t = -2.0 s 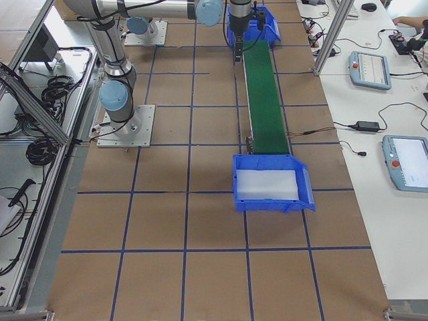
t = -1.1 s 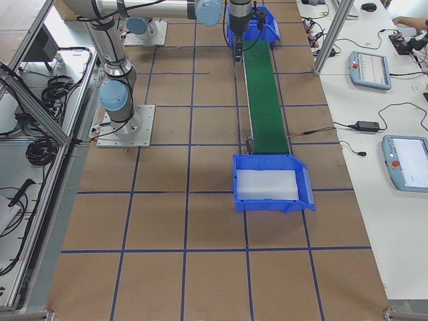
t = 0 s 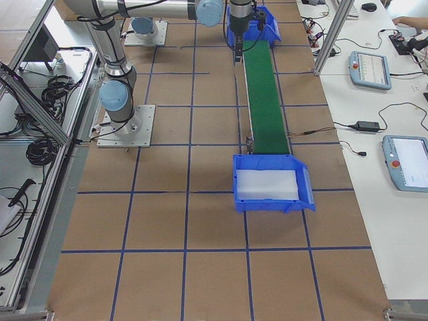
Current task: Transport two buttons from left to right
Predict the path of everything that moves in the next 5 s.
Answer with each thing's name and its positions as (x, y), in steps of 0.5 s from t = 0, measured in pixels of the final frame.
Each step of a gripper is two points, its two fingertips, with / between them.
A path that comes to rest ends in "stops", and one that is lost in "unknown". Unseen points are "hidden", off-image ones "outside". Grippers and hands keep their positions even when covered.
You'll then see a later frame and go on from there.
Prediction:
right gripper: outside outside outside outside outside outside outside outside (256, 28)/(256, 25) (258, 33)/(258, 30) (261, 40)/(261, 36)

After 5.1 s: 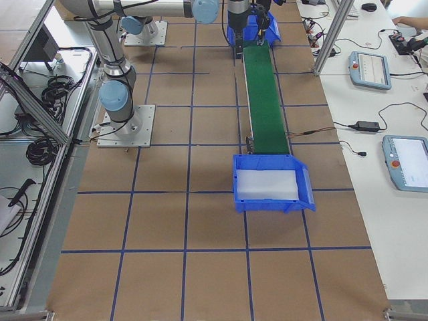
yellow push button: (260, 39) (260, 42) (260, 44) (260, 46) (261, 48) (261, 50) (261, 51) (261, 53) (262, 54) stops
right gripper: (261, 40)/(261, 37) (262, 35)/(262, 31) (264, 29)/(264, 25) (265, 24)/(265, 20) (264, 20)/(264, 16) (263, 19)/(263, 16) (262, 22)/(262, 19) (261, 25)/(261, 22) stops

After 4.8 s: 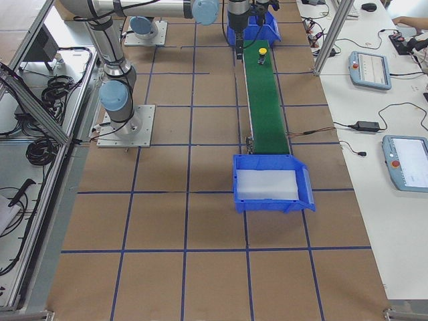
yellow push button: (262, 56) (262, 58) (263, 60) (263, 61) (263, 63) (263, 64) (264, 66) (264, 68) (264, 69) (264, 71) (265, 73)
red push button: hidden hidden hidden hidden hidden hidden hidden (261, 41) (259, 45) (257, 48) (257, 50)
right gripper: (260, 28)/(260, 25) (260, 25)/(260, 21) (261, 21)/(261, 18) (261, 18)/(261, 15) outside outside (263, 23)/(263, 20) (261, 38)/(261, 34) (259, 47)/(259, 43) outside outside

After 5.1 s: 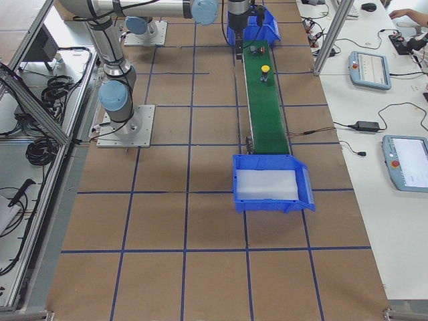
yellow push button: (265, 74) (265, 76) (265, 77) (265, 79) hidden hidden hidden hidden hidden hidden (268, 94)
red push button: (257, 50) (258, 52) (258, 53) (258, 55) hidden hidden hidden hidden hidden hidden (260, 67)
left gripper: (239, 60)/(239, 56) (239, 60)/(239, 56) (241, 60)/(241, 56) (247, 60)/(247, 56) (255, 74)/(256, 70) (265, 97)/(268, 93) (271, 112)/(275, 107) (271, 113)/(275, 108) (271, 113)/(275, 108) (273, 112)/(276, 107) (277, 112)/(278, 106)

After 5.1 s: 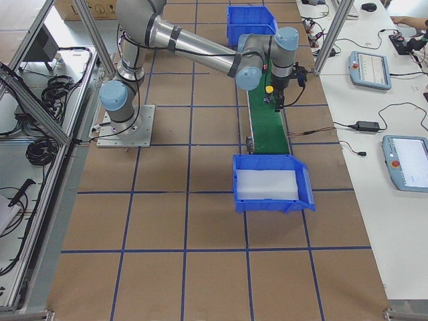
yellow push button: (268, 94) (268, 96) (269, 98) (269, 99) (269, 102) (277, 110) (283, 135) (281, 160) (273, 179) (270, 185) (270, 187)
red push button: (260, 67) hidden hidden hidden hidden (262, 77) hidden hidden (263, 82) (263, 84) (263, 86)
left gripper: (278, 112)/(278, 106) (276, 108)/(276, 102) (274, 104)/(274, 98) (272, 100)/(272, 95) (271, 102)/(271, 97) (278, 109)/(278, 104) (285, 135)/(285, 130) (284, 162)/(283, 156) (277, 183)/(276, 177) (273, 192)/(272, 184) (275, 184)/(274, 176)

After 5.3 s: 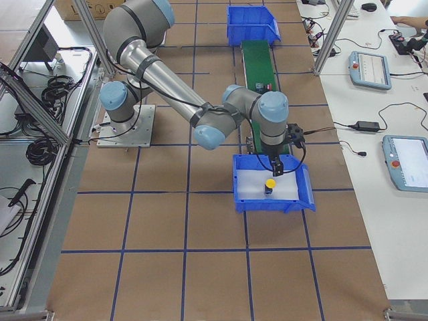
red push button: (263, 88) (264, 90) (264, 92) (265, 94) (265, 96) (265, 98) (265, 100) (266, 102) (266, 105) (267, 106) (267, 108)
left gripper: (278, 176)/(276, 169) (280, 138)/(281, 131) (279, 119)/(281, 113) (275, 113)/(277, 107) (273, 112)/(276, 106) (272, 114)/(275, 109) (271, 117)/(274, 111) (270, 115)/(272, 109) (269, 110)/(269, 104) stops

